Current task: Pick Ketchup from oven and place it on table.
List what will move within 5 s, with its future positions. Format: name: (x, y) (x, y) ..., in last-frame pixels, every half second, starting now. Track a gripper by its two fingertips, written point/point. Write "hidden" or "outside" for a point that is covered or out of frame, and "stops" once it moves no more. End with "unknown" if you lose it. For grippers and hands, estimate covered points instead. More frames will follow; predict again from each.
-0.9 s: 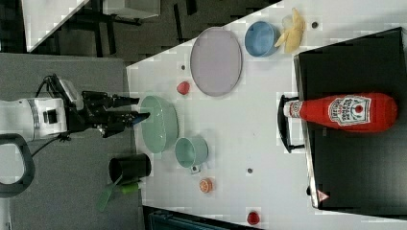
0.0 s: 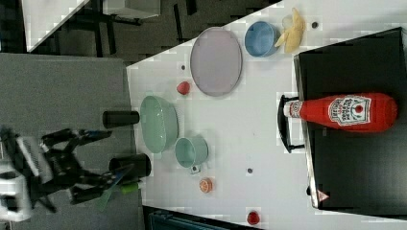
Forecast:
red ketchup bottle: (347, 112) (347, 112) (347, 112) (347, 112) (345, 116) (339, 119) (328, 119) (274, 106) (159, 83) (174, 99) (189, 115)
black two-finger gripper: (112, 133)/(134, 166) (198, 106)/(216, 144) (267, 92)/(280, 134) (322, 89)/(329, 135) (344, 95)/(348, 138) (342, 102)/(345, 140) (332, 102)/(335, 139) (278, 87)/(286, 122) (163, 65)/(179, 96) (177, 85)/(192, 110) (191, 105)/(206, 124)

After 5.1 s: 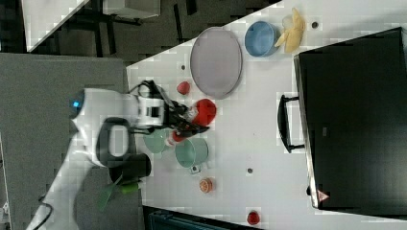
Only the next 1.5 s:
red ketchup bottle: (193, 119) (224, 128) (244, 134) (247, 135)
black two-finger gripper: (195, 110)/(209, 128) (224, 120)/(238, 138) (226, 122)/(239, 141) (184, 111)/(197, 133)

